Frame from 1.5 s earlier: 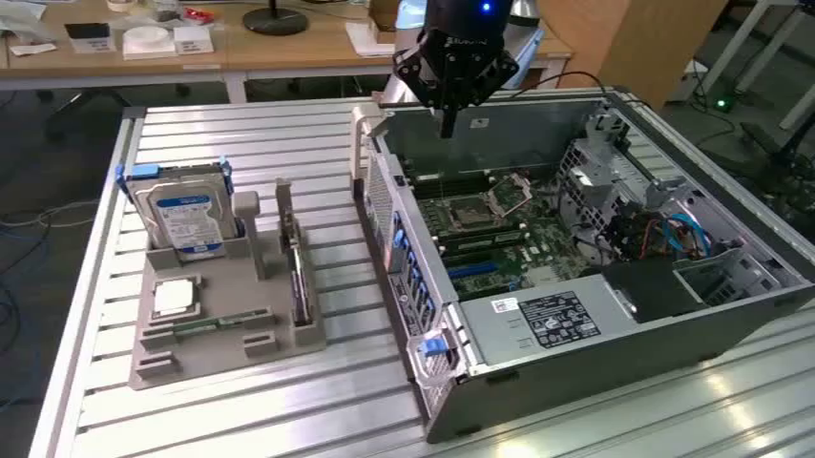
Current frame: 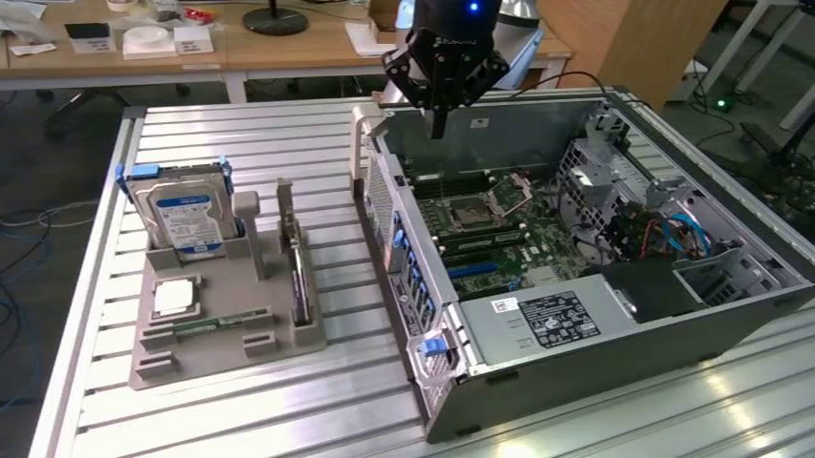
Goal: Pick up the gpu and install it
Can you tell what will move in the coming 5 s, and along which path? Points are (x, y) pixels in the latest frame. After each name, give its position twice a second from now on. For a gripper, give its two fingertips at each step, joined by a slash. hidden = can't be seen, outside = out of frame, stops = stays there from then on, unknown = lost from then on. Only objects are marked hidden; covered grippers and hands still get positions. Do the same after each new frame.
gripper: (433, 133)/(433, 133) (429, 134)/(428, 134) (424, 134)/(423, 134) (418, 134)/(418, 135) (413, 135)/(413, 135) (409, 135)/(408, 135) (404, 136)/(404, 136) (400, 136)/(399, 136) (396, 136)/(395, 136) (392, 137)/(391, 137) (387, 137)/(387, 137)

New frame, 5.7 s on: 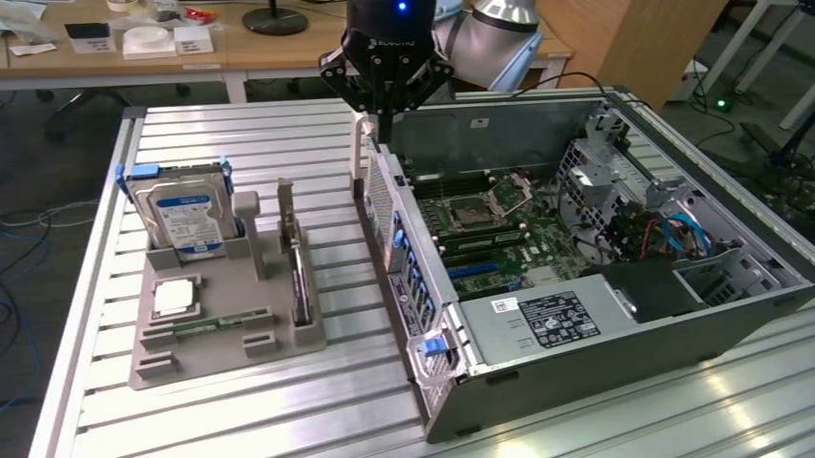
gripper: (382, 138)/(381, 138) (377, 138)/(377, 138) (374, 139)/(373, 139) (370, 139)/(369, 139) (365, 140)/(365, 140) (362, 140)/(361, 140) (359, 141)/(358, 141) (355, 141)/(355, 141) (352, 142)/(352, 142) (349, 142)/(348, 142) (345, 142)/(344, 142)

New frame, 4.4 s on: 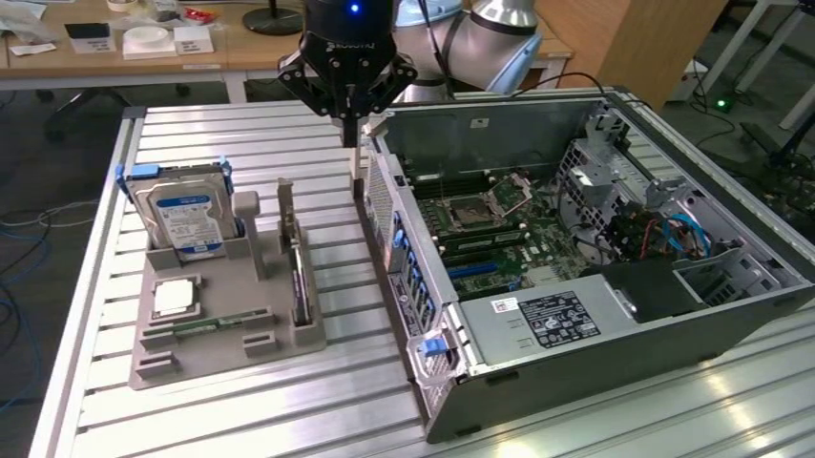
gripper: (349, 142)/(349, 142) (345, 142)/(345, 142) (342, 143)/(341, 143) (338, 143)/(338, 143) (335, 144)/(334, 144) (331, 144)/(330, 144) (326, 145)/(326, 145) (321, 145)/(320, 145) (314, 146)/(313, 146) (307, 146)/(307, 146) (300, 147)/(299, 147)

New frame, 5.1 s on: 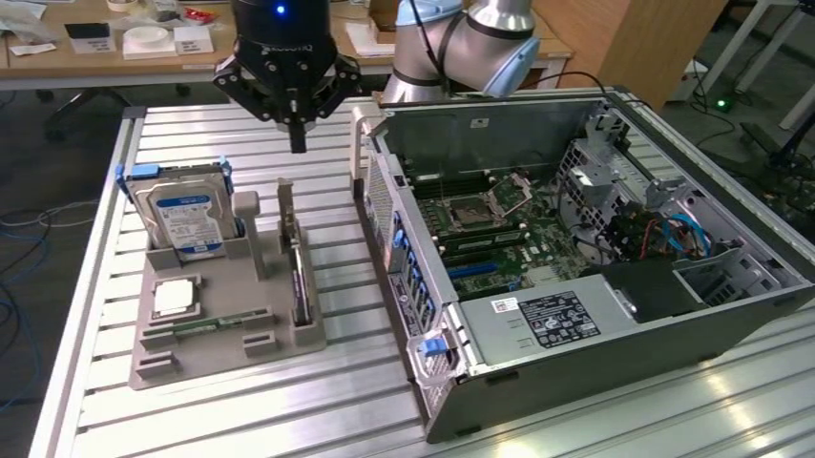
gripper: (298, 147)/(297, 147) (291, 148)/(291, 148) (286, 148)/(285, 148) (277, 149)/(277, 149) (269, 151)/(268, 151) (264, 156)/(264, 156) (261, 161)/(261, 161) stops

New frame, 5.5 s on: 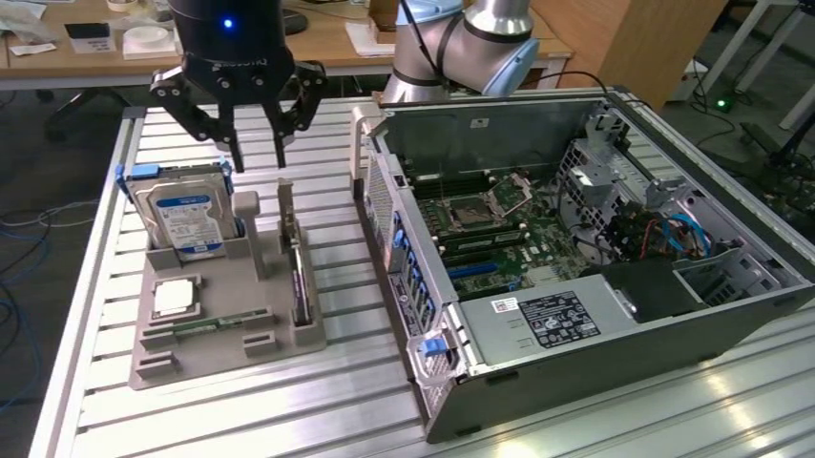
gripper: (277, 163)/(243, 166) (286, 165)/(234, 170) (289, 173)/(236, 179) (290, 180)/(238, 185) (291, 187)/(239, 192) (294, 193)/(243, 197) (295, 198)/(246, 203) (296, 203)/(248, 209) (296, 204)/(248, 210) (297, 210)/(250, 216) (298, 215)/(252, 222)

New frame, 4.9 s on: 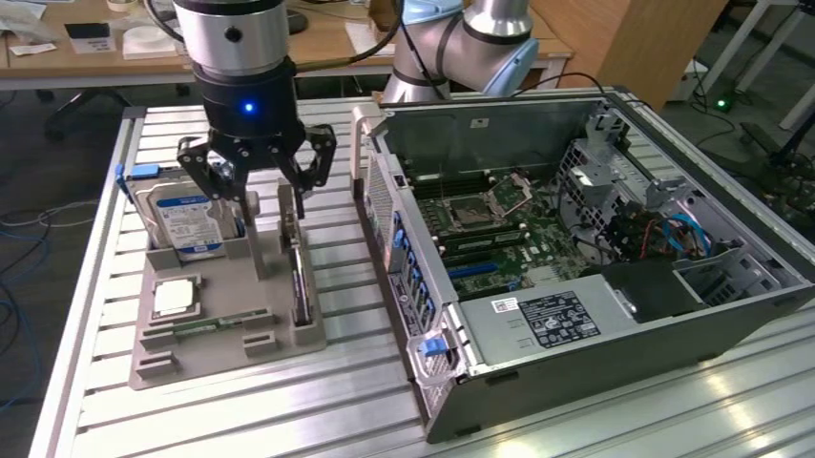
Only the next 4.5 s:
gripper: (298, 214)/(251, 220) (301, 219)/(255, 225) (304, 223)/(259, 230) (305, 228)/(260, 235) (305, 233)/(261, 240) (306, 239)/(262, 246) (307, 244)/(263, 252) (309, 249)/(266, 257) stops

